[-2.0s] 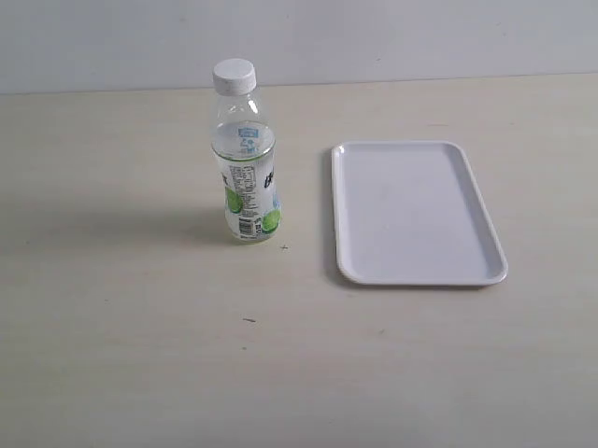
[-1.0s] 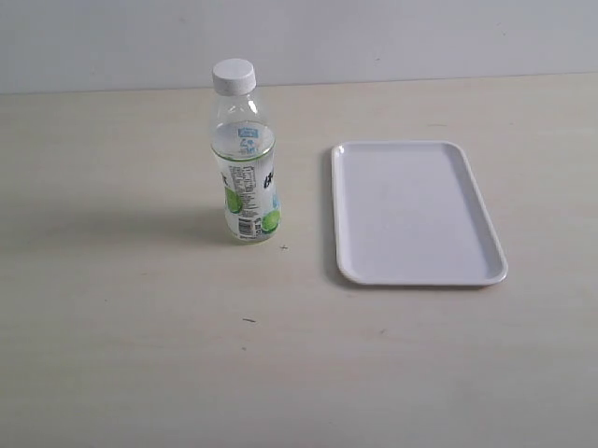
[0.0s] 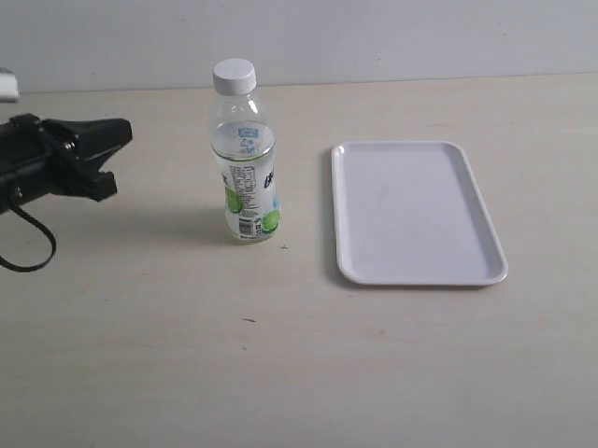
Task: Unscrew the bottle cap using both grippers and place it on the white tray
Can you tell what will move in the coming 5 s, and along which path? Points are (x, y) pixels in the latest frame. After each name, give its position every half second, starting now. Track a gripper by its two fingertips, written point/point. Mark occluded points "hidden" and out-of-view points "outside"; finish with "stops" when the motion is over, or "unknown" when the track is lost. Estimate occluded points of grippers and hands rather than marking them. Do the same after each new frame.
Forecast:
white bottle cap: (235, 77) (235, 77) (235, 77) (235, 77) (235, 77) (235, 77) (235, 77) (237, 79) (247, 88) (254, 92) (262, 96)
clear plastic bottle with lime label: (246, 162) (246, 162) (246, 162) (246, 162) (246, 162) (246, 162) (246, 162) (246, 163) (253, 167) (256, 168) (259, 170)
robot's left gripper: (131, 128)/(132, 128) (172, 199)/(174, 200) (167, 185)/(214, 221) (217, 174)/(262, 220) (234, 181)/(279, 224) (242, 168)/(287, 210) (247, 172)/(291, 213) (262, 180)/(290, 212) (267, 182)/(294, 219) stops
robot's right gripper: outside outside outside outside outside outside outside outside outside outside (304, 50)/(305, 50)

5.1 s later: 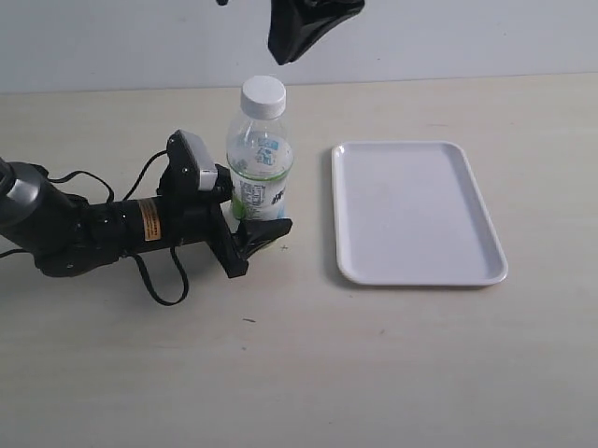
white bottle cap: (263, 97) (263, 97) (263, 99) (266, 101) (269, 102) (271, 102) (267, 103) (263, 103) (257, 100) (243, 102) (248, 99)
robot's right gripper: (276, 57)/(282, 56) (239, 96)/(296, 76) (240, 103)/(295, 82) (240, 104)/(295, 81) (244, 116)/(291, 94) (247, 114)/(285, 96) (251, 122)/(275, 93) (266, 128)/(256, 89) (275, 119)/(240, 85) (255, 124)/(243, 60) (236, 129)/(272, 82)

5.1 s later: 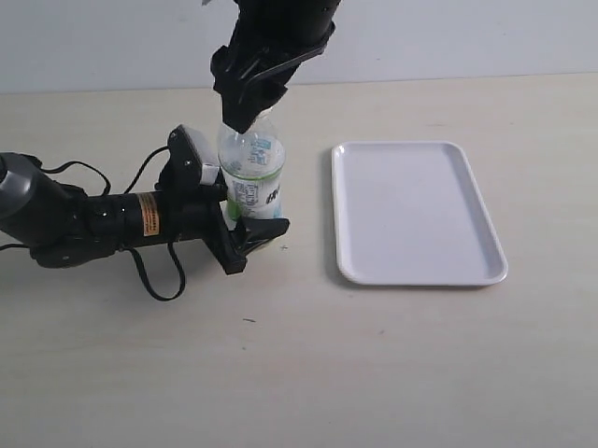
white bottle cap: (249, 98) (250, 95) (250, 93) (250, 93) (250, 93) (249, 92) (249, 92) (249, 92) (246, 88) (245, 86) (250, 90)
robot's right gripper: (234, 128)/(273, 83) (227, 115)/(268, 78) (228, 108)/(263, 76) (231, 112)/(266, 80) (235, 109)/(263, 83) (236, 111)/(261, 82) (240, 113)/(258, 81) (262, 117)/(239, 78) (251, 93)/(251, 93) (261, 115)/(239, 65) (211, 74)/(264, 41)

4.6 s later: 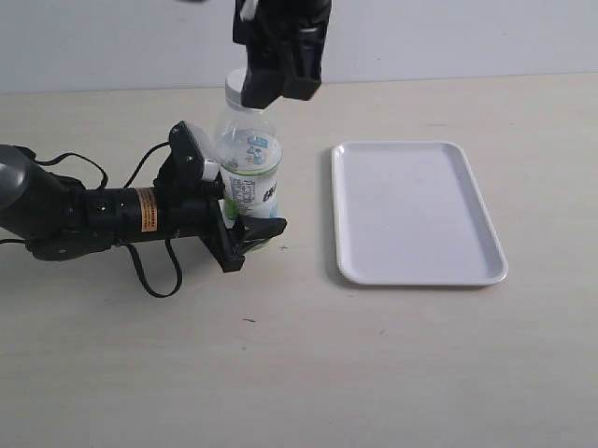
white bottle cap: (247, 89) (250, 91) (251, 91) (252, 92) (253, 93) (254, 96) (258, 96) (257, 95) stops
robot's right gripper: (252, 108)/(243, 47) (210, 83)/(265, 55) (220, 92)/(276, 66) (227, 112)/(278, 88) (234, 108)/(271, 90) (242, 119)/(259, 86) (256, 128)/(240, 88) (261, 127)/(241, 87) (263, 132)/(236, 74) (222, 110)/(261, 61) (228, 117)/(277, 78)

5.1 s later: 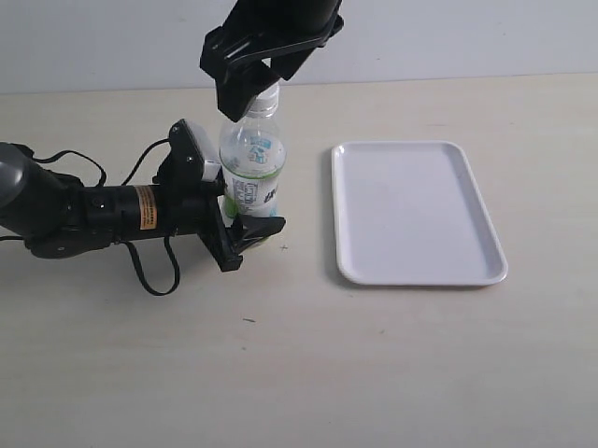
white bottle cap: (257, 91) (257, 91) (258, 92) (258, 92) (256, 92) (254, 91) (254, 91) (251, 46) (351, 74) (401, 133) (387, 160)
robot's right gripper: (228, 116)/(276, 78) (233, 110)/(279, 72) (235, 116)/(276, 81) (242, 111)/(271, 86) (247, 115)/(263, 81) (260, 117)/(248, 77) (272, 112)/(236, 78) (276, 82)/(230, 51) (349, 41)/(377, 2) (398, 155)/(427, 130) (370, 170)/(397, 147)

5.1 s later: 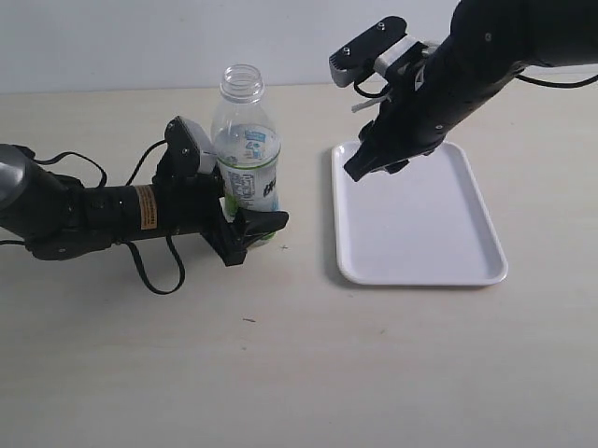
white bottle cap: (383, 161) (376, 189) (372, 190) (372, 203) (373, 214) (374, 218) stops
robot's left gripper: (266, 180)/(291, 218) (266, 180)/(291, 218) (266, 180)/(291, 218) (266, 180)/(291, 218) (266, 180)/(291, 218) (266, 180)/(291, 218) (259, 173)/(288, 205) (255, 178)/(284, 209) (254, 177)/(286, 210) (246, 170)/(280, 209) (229, 189)/(262, 233)
robot's right gripper: (366, 167)/(392, 145) (363, 197)/(389, 176) (359, 198)/(385, 178) (358, 213)/(384, 193) (362, 224)/(387, 204) (359, 229)/(395, 198) (381, 203)/(422, 171) (382, 203)/(422, 171) (382, 203)/(422, 171) (381, 196)/(422, 164) (381, 170)/(427, 139)

